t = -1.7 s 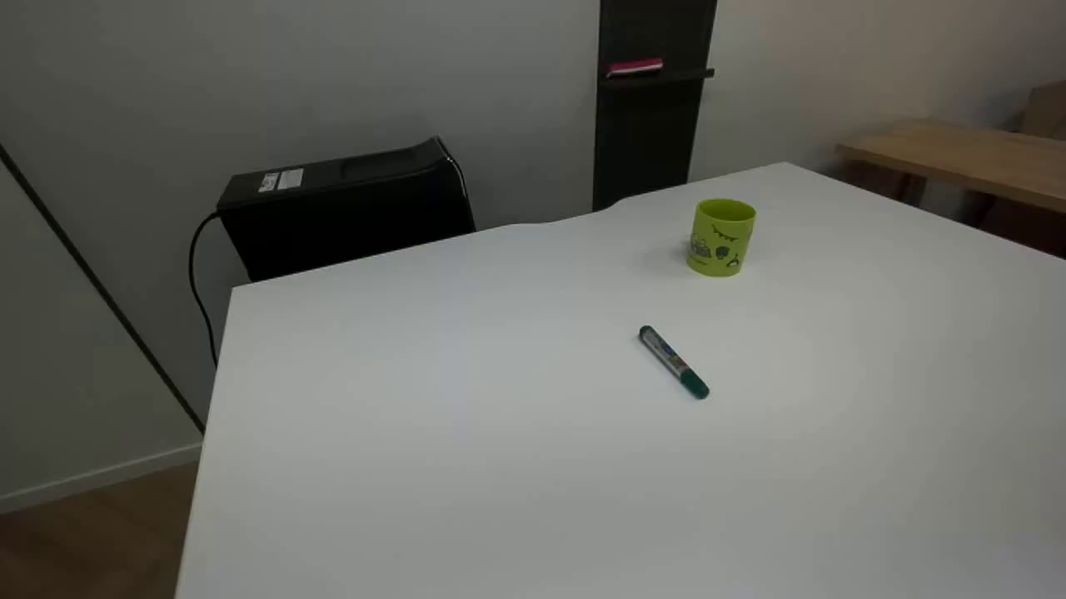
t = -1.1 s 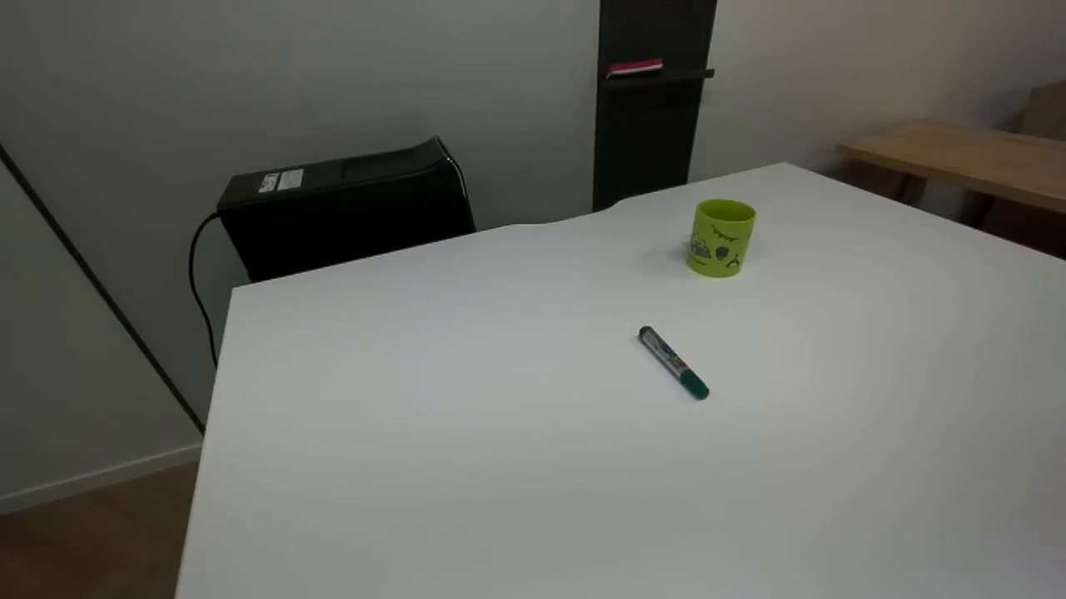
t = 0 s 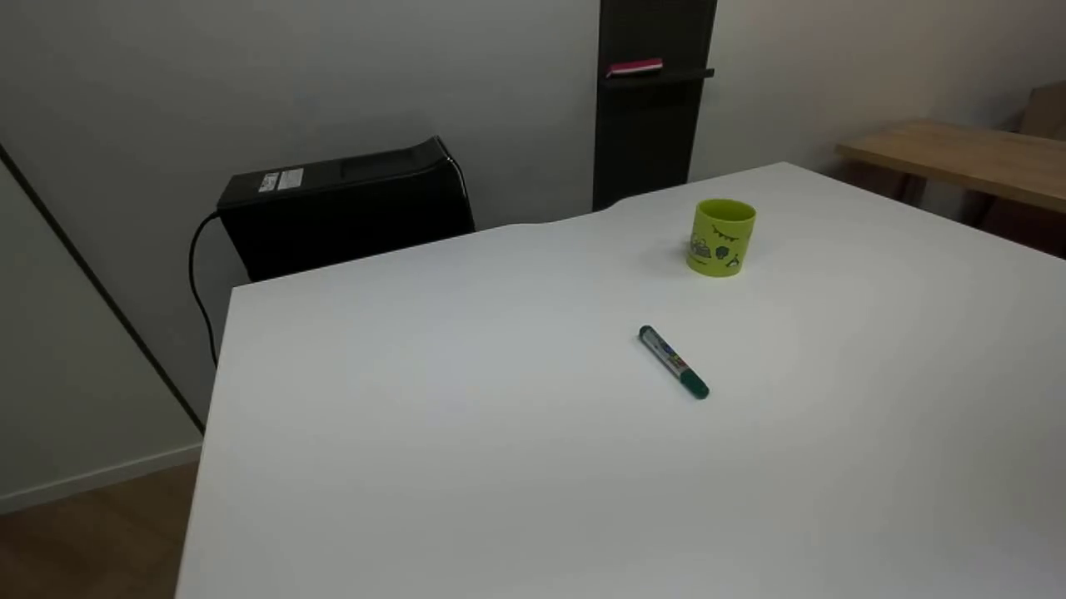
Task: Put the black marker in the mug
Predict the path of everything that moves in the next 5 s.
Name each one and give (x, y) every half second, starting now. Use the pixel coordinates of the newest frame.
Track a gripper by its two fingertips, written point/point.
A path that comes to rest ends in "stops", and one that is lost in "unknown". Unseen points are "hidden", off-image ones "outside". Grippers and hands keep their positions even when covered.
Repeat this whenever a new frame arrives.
black two-finger gripper: outside outside outside (1005, 418)/(1009, 342) (883, 455)/(897, 373) (785, 463)/(819, 388) (736, 416)/(808, 374) (699, 425)/(780, 393) (670, 413)/(750, 385) (669, 400)/(737, 378) (689, 388)/(731, 377)

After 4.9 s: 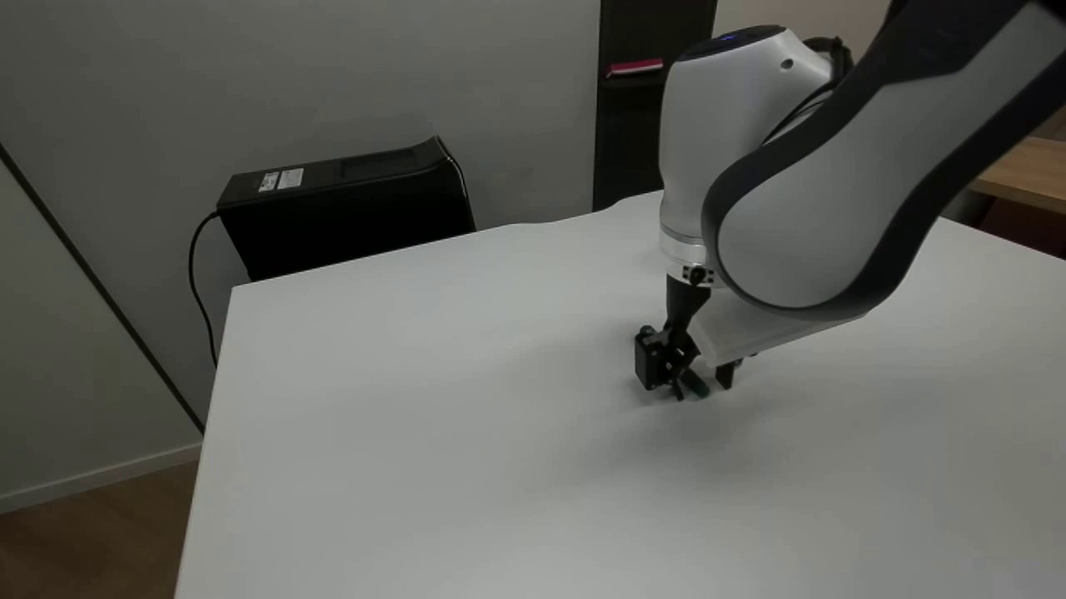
marker with dark green cap: (673, 361) (702, 328) (730, 295) (763, 263) (802, 233) (821, 212) (799, 211) (777, 209) (768, 210) (775, 209) (760, 204)
black two-finger gripper: (680, 398)/(725, 386) (715, 362)/(750, 352) (749, 325)/(775, 319) (786, 288)/(805, 283) (827, 247)/(848, 244) (846, 219)/(867, 217) (820, 217)/(840, 216) (794, 214)/(813, 214) (781, 215)/(799, 215) (785, 214)/(803, 216) (767, 207)/(786, 209)

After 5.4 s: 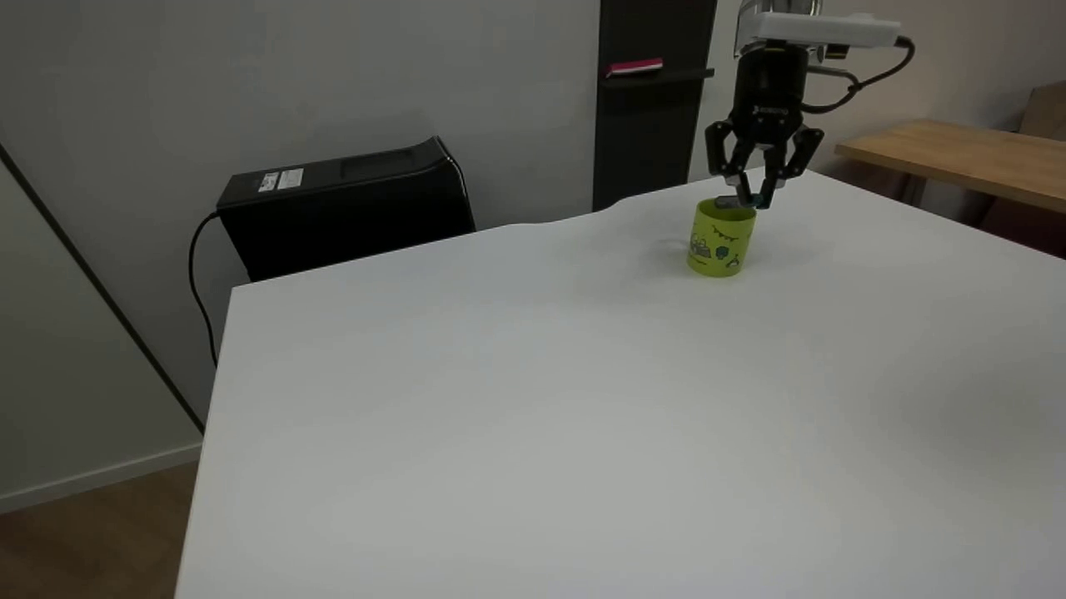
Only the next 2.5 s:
marker with dark green cap: (739, 201) (741, 212) (740, 214) (738, 216) (732, 224) (731, 225)
black two-finger gripper: (744, 203)/(763, 206) (748, 212)/(764, 216) (746, 210)/(763, 213) (748, 211)/(763, 215) (732, 208)/(774, 218) (726, 152)/(788, 163)

